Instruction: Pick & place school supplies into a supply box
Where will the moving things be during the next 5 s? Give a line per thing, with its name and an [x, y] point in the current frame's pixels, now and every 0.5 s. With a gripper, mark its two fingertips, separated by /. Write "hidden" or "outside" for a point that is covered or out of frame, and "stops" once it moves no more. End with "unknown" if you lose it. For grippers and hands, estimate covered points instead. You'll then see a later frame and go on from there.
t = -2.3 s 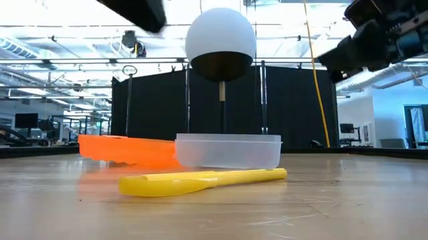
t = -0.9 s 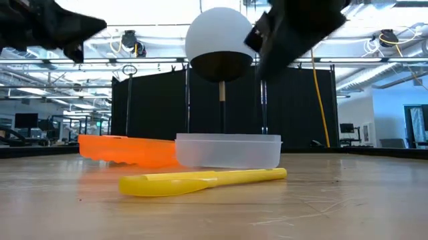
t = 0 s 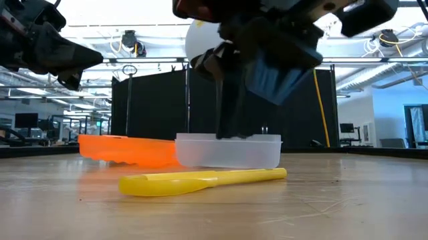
yellow highlighter: [203, 182] [203, 182] [203, 182] [206, 182] [228, 150] [221, 76] [215, 72] [225, 123] [232, 123] hidden hidden
robot's left gripper: [103, 56]/[101, 54] [103, 58]/[101, 55] [102, 61]/[100, 59] [102, 61]/[100, 59] [102, 61]/[100, 58] [98, 59]/[95, 56] stops
robot's right gripper: [235, 123]/[221, 125] [242, 129]/[214, 128] [236, 208]/[208, 191] outside/[255, 233] [267, 221]/[262, 219] [186, 21]/[188, 25] [202, 85]/[205, 87] [219, 115]/[221, 118] [225, 110]/[227, 112] [236, 124]/[238, 126] [234, 130]/[239, 134]

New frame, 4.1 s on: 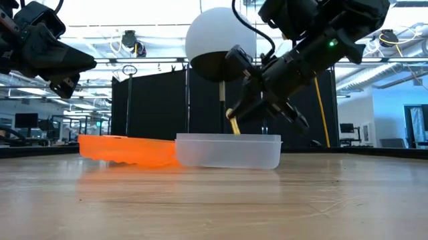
robot's left gripper: [96, 60]/[93, 57] [96, 60]/[93, 57] [96, 60]/[93, 56] [96, 60]/[93, 57] [95, 51]/[92, 48] [91, 22]/[91, 21] [102, 34]/[102, 34] [87, 24]/[87, 24] [91, 35]/[91, 35] [88, 44]/[88, 44] [82, 43]/[82, 43]
robot's right gripper: [228, 113]/[230, 116] [236, 128]/[238, 130] [234, 130]/[239, 134] [231, 127]/[240, 134] [221, 50]/[225, 57] [293, 41]/[293, 41] [316, 37]/[316, 37] [326, 41]/[326, 41] [334, 43]/[334, 43] [336, 37]/[336, 37] [342, 49]/[342, 49]

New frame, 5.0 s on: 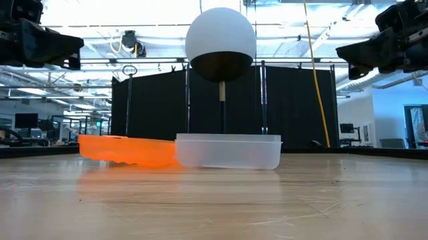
robot's left gripper: [82, 43]/[82, 43] [82, 56]/[82, 55] [85, 51]/[81, 49] [86, 49]/[80, 46] stops
robot's right gripper: [342, 49]/[342, 49] [341, 66]/[341, 66] stops

